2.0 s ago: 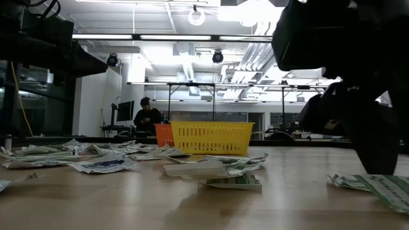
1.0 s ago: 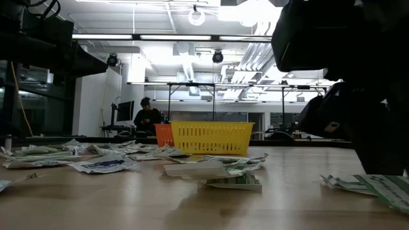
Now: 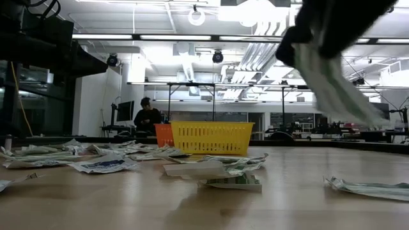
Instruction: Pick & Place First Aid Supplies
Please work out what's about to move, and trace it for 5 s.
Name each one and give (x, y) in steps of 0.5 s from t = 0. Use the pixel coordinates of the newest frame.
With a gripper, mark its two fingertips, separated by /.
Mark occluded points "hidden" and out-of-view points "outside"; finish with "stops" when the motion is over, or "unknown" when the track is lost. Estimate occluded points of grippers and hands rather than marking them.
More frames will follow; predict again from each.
green-striped bandage packet: (334, 88) (284, 89) (235, 89) (185, 90) hidden hidden hidden hidden hidden hidden hidden
robot's right gripper: (325, 58)/(325, 58) (250, 29)/(250, 29) (212, 61)/(212, 61) (198, 81)/(198, 81) (190, 113)/(191, 114) (181, 105)/(189, 113) (208, 87)/(215, 95) (272, 69)/(262, 79) (327, 92)/(293, 98) (365, 172)/(312, 165) (368, 217)/(325, 209)

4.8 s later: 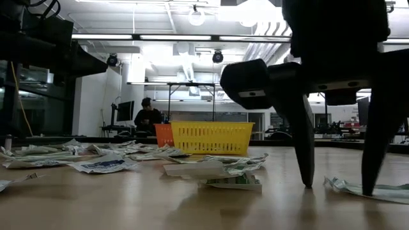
white and green bandage packet: (372, 191) (355, 181) (292, 132) (229, 82) (195, 86) (189, 114) hidden hidden hidden hidden hidden
robot's right gripper: (373, 209)/(318, 199) (340, 214)/(335, 213) (311, 102)/(311, 102) (206, 51)/(206, 51) (194, 84)/(194, 84) (190, 112)/(190, 112) (188, 111)/(190, 110) (215, 98)/(223, 101) (253, 104)/(266, 111) (270, 132)/(287, 143) (255, 146)/(274, 160)

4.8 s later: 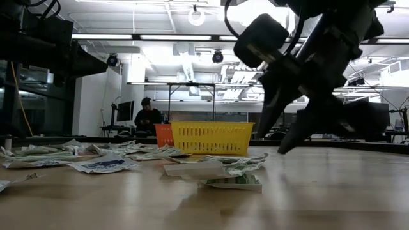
white and green bandage packet: (235, 159) (233, 159) (231, 158) (218, 147) (186, 109) (165, 64) hidden hidden hidden hidden hidden
robot's right gripper: (261, 139)/(279, 152) (251, 145)/(268, 158) (254, 149)/(263, 156) (256, 151)/(257, 151) (219, 107)/(219, 107) (191, 62)/(191, 62) (201, 90)/(201, 90) (195, 109)/(195, 110) (193, 103)/(200, 108) (228, 82)/(231, 89) (254, 123)/(266, 133)

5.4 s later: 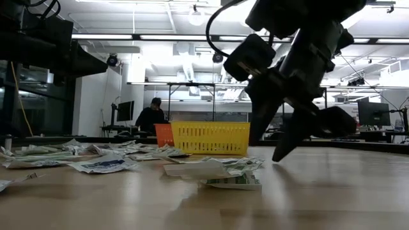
small white packet: (216, 161) (216, 161) (213, 160) (208, 160) (201, 159) (199, 158) (197, 158) (198, 158) (209, 140) (219, 123) (229, 105)
robot's right gripper: (253, 146)/(274, 160) (230, 153)/(259, 177) (234, 170)/(251, 182) (231, 169)/(248, 181) (222, 163)/(242, 178) (221, 164)/(234, 172) (222, 171)/(233, 178) (230, 177)/(231, 177) (225, 144)/(225, 144) (213, 84)/(213, 84) (241, 100)/(241, 100)

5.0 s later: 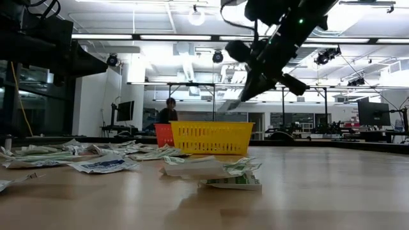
white and green bandage packet: (226, 167) (226, 167) (226, 167) (226, 167) (226, 167) (226, 167) (226, 167) (221, 164) (211, 136) (223, 116) (255, 150)
green-striped bandage packet: (232, 181) (232, 181) (232, 181) (232, 181) (232, 181) (232, 181) (232, 181) (231, 177) (232, 154) (235, 137) (238, 162)
white and green bandage packet: (199, 170) (199, 170) (199, 170) (199, 170) (199, 170) (199, 170) (199, 170) (196, 170) (191, 173) stops
robot's right gripper: (241, 100)/(241, 100) (238, 112)/(239, 112) (237, 118)/(239, 119) (228, 104)/(234, 109) (246, 93)/(258, 108) (245, 123)/(264, 144) (238, 149)/(257, 170) (244, 163)/(246, 165) (235, 108)/(235, 108) (243, 89)/(243, 89) (277, 137)/(277, 137)

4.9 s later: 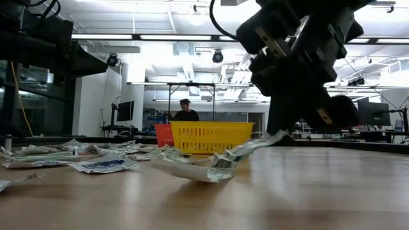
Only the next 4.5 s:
white and green bandage packet: (249, 148) (279, 159) (282, 162) (263, 154) (211, 103) (187, 84) (187, 96) hidden hidden hidden
green-striped bandage packet: (233, 160) (258, 167) (263, 168) (256, 169) (252, 169) stops
white and green bandage packet: (192, 171) (188, 175) (187, 176) (173, 177) (160, 177) stops
robot's right gripper: (271, 133)/(271, 133) (306, 155)/(306, 155) (302, 148)/(308, 156) (297, 145)/(297, 146) (235, 75)/(235, 75) (196, 64)/(196, 64) (194, 86)/(194, 86) (191, 107)/(191, 107) (185, 111)/(191, 115) (201, 98)/(212, 108)

